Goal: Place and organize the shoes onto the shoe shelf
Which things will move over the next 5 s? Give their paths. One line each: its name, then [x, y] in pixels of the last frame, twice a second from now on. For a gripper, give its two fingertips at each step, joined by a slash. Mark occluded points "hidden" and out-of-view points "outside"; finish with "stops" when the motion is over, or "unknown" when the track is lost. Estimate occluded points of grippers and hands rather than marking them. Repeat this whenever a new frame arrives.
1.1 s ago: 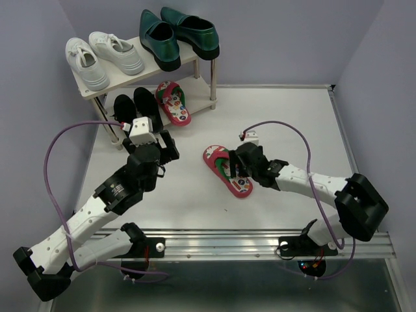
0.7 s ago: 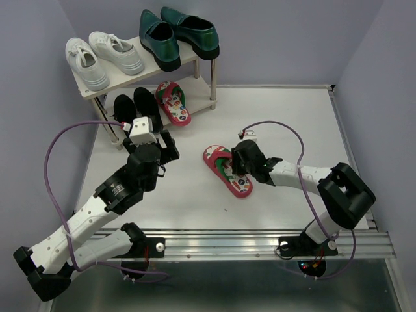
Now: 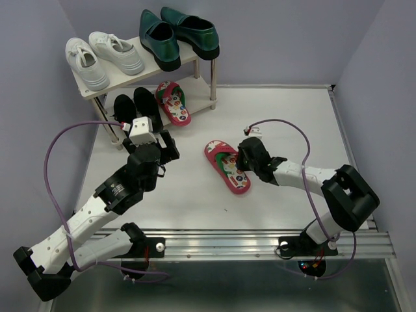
red patterned flip-flop: [228, 167] [216, 137] [205, 113] [197, 100] [194, 94] [195, 90] [191, 90] [192, 96] stops
robot's left gripper: [150, 144]/[173, 139] [147, 144]/[170, 139] [144, 144]/[167, 139] [143, 145]/[166, 140] [142, 146]/[165, 140] [143, 146]/[166, 140] [143, 146]/[166, 140] [142, 147]/[165, 141] stops
robot's right gripper: [236, 160]/[239, 160] [225, 129]/[228, 129] [216, 106]/[218, 106] [209, 95]/[211, 95] [207, 93]/[209, 93] [206, 86]/[209, 87] [204, 88]/[206, 88] [202, 92]/[204, 92] [191, 86]/[206, 85] [197, 93]/[212, 93] [216, 124]/[221, 125]

